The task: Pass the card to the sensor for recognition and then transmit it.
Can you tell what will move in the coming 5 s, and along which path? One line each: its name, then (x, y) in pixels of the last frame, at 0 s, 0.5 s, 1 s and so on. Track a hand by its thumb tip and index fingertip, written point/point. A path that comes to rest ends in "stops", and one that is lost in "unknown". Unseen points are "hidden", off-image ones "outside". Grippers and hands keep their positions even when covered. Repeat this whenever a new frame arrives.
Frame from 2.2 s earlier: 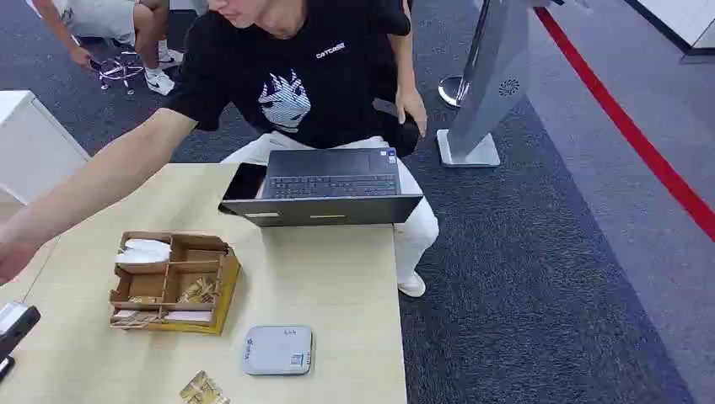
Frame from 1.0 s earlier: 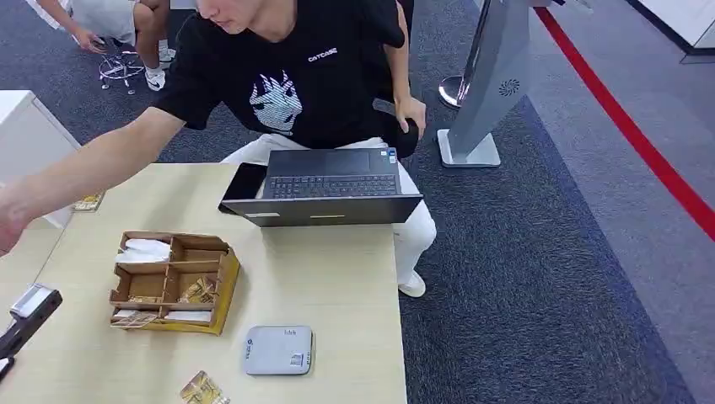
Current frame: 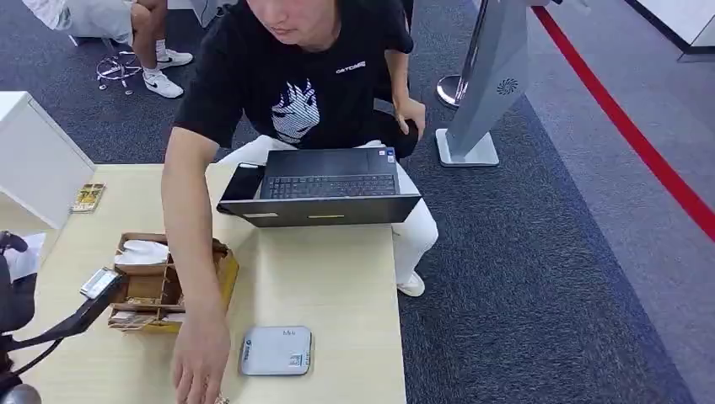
white card: (23, 257) (91, 254) (154, 254) (182, 262) (226, 295) (245, 323) (250, 346) (252, 362) (250, 366) (229, 338) (196, 290)
yellow printed card: (204, 392) (236, 394) (171, 196) (126, 232) (121, 236) hidden (117, 240) (93, 214) (90, 199) (95, 200) (88, 198)
yellow printed card: (136, 319) (136, 319) hidden hidden (133, 331) (134, 333) (134, 334) (134, 334) (134, 334) hidden hidden
robot hand: (22, 259)/(25, 246) (88, 252)/(93, 241) (149, 252)/(154, 242) (176, 260)/(183, 250) (222, 293)/(230, 283) (243, 320)/(251, 310) (248, 343)/(256, 334) (249, 360)/(257, 352) (249, 365)/(257, 356) (227, 337)/(234, 327) (191, 290)/(198, 279)
human hand on the left: (219, 391)/(210, 402) (248, 389)/(246, 402) (180, 212)/(171, 215) (125, 236)/(116, 246) (117, 250)/(107, 266) (117, 260)/(111, 277) (113, 256)/(109, 277) (93, 223)/(78, 231) (99, 202)/(77, 205) (109, 194)/(87, 209) (105, 183)/(83, 214)

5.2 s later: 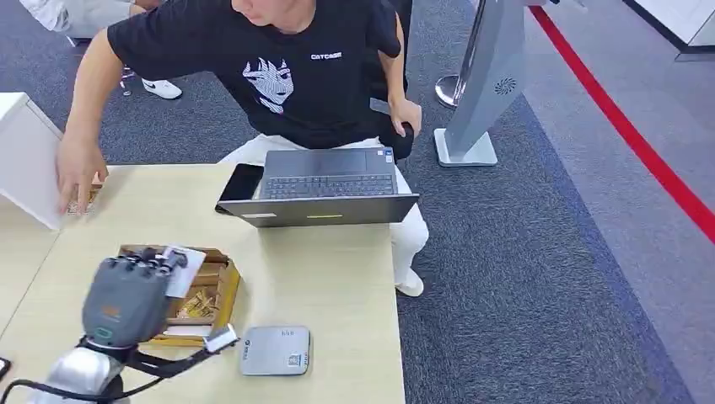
white card: (182, 271) (119, 270) (55, 269) (42, 231) (84, 197) (125, 202) (116, 203) stops
yellow printed card: (86, 198) (86, 198) (86, 198) (86, 198) (86, 198) (86, 198) (86, 198) (85, 198) (134, 192) hidden hidden
robot hand: (177, 271)/(183, 260) (115, 272)/(119, 259) (54, 272)/(56, 257) (37, 274)/(18, 251) (51, 277)/(4, 257) (70, 310)/(27, 282) (97, 388)/(96, 305) (132, 391)/(126, 314) (126, 373)/(115, 306) (121, 365)/(113, 301) (119, 360)/(113, 297)
human hand on the left: (104, 179)/(82, 215) (73, 206)/(52, 228) (42, 234)/(23, 240) (44, 212)/(19, 217) (94, 184)/(68, 194) (144, 191)/(127, 199) (137, 188)/(118, 195) (103, 192)/(89, 198) (132, 185)/(127, 196) (168, 258)/(161, 278) (178, 291)/(166, 312)

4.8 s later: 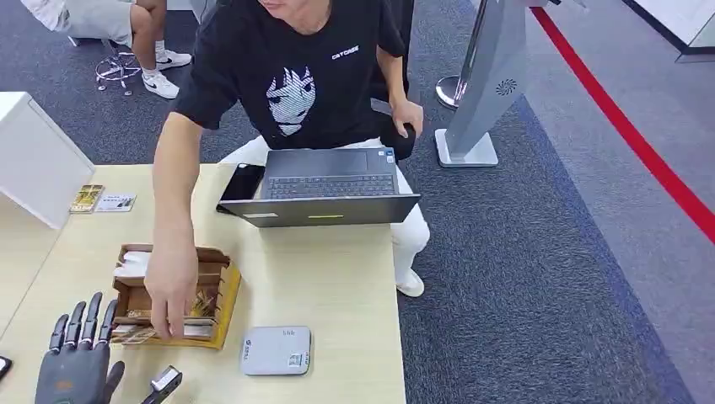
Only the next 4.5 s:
yellow printed card: hidden hidden (192, 337) (192, 337) (192, 337) (192, 337) (193, 331) (195, 323) stops
yellow printed card: (134, 334) (134, 334) (134, 334) (134, 334) (134, 334) (134, 332) (126, 323) (114, 312) hidden hidden
robot hand: (120, 362)/(114, 299) (119, 357)/(112, 295) (119, 352)/(110, 291) (124, 347)/(116, 286) (131, 342)/(125, 282) (134, 339)/(133, 298) (129, 331)/(134, 317) (115, 323)/(118, 309) outside outside
human hand on the left: (188, 314)/(178, 339) (163, 257)/(148, 270) (137, 201)/(118, 201) (121, 196)/(105, 195) (113, 221)/(105, 227) (114, 229)/(111, 236) (117, 233)/(111, 242) (101, 222)/(92, 236) (59, 195)/(54, 218) (17, 169)/(15, 199)

